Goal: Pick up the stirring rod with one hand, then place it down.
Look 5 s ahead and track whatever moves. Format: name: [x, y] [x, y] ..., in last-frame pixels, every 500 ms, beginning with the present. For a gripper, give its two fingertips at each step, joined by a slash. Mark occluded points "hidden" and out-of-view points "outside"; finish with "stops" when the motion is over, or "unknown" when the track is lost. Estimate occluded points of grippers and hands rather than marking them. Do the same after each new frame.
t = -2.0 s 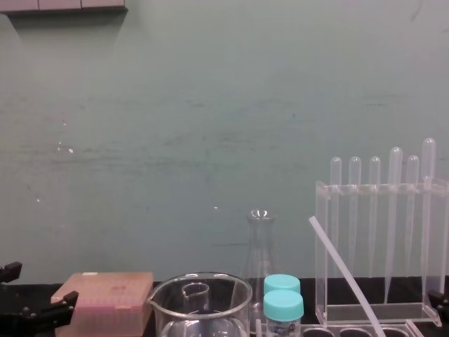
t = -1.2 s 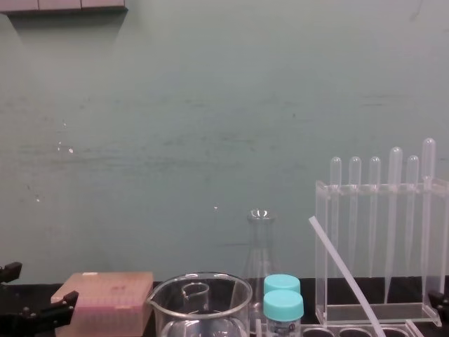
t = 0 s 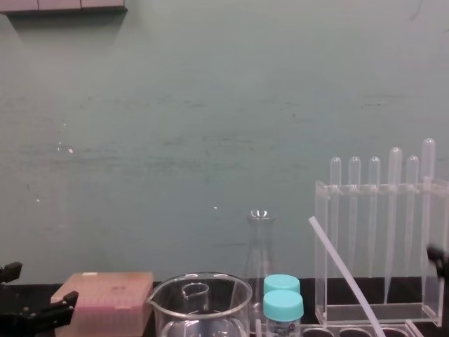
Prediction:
white stirring rod: [363, 302] [363, 302] [363, 302] [363, 302] [363, 302] [363, 302] [364, 301] [369, 258] [377, 188] [394, 185] [414, 199]
right black gripper: [430, 253]/[448, 224] [360, 221]/[400, 188] [315, 246]/[357, 213] [304, 271]/[340, 242] [304, 272]/[338, 246] [312, 267]/[331, 252] [320, 263]/[327, 257] [332, 216]/[337, 211] [348, 139]/[353, 134] [367, 135]/[372, 130] [387, 150]/[393, 145]

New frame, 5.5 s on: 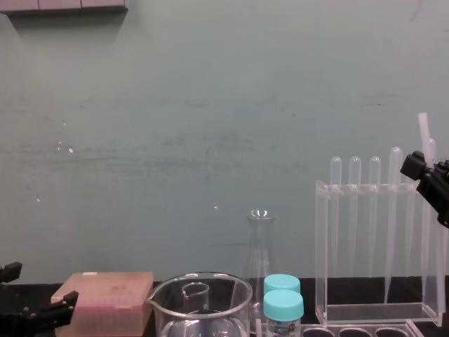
white stirring rod: [434, 213] [434, 213] [434, 212] [434, 212] [434, 212] [434, 212] [434, 212] [434, 212] [435, 211] [410, 209] [388, 230]
right black gripper: [408, 165]/[413, 160] [407, 164]/[413, 159] [407, 164]/[412, 159] [407, 164]/[412, 159] [407, 164]/[412, 159] [407, 164]/[412, 159] [407, 164]/[412, 159] [407, 164]/[412, 159] [408, 161]/[414, 156] [380, 159]/[387, 153] [358, 183]/[363, 177]

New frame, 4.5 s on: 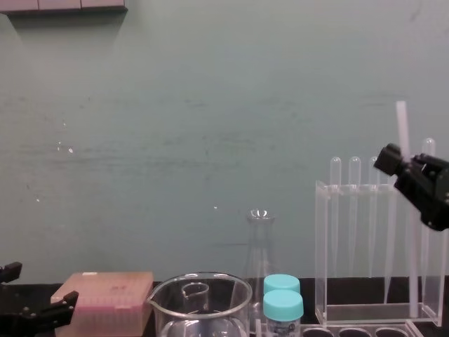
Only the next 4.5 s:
white stirring rod: [410, 209] [388, 230] [368, 267] [368, 289] [365, 296] [363, 302] stops
right black gripper: [380, 159]/[387, 153] [358, 183]/[363, 177] [335, 222]/[340, 216] [330, 244]/[335, 239] [323, 248]/[335, 233] [317, 250]/[337, 226] [324, 225]/[356, 194] [380, 165]/[418, 139] [441, 242]/[448, 216] [439, 262]/[448, 237]

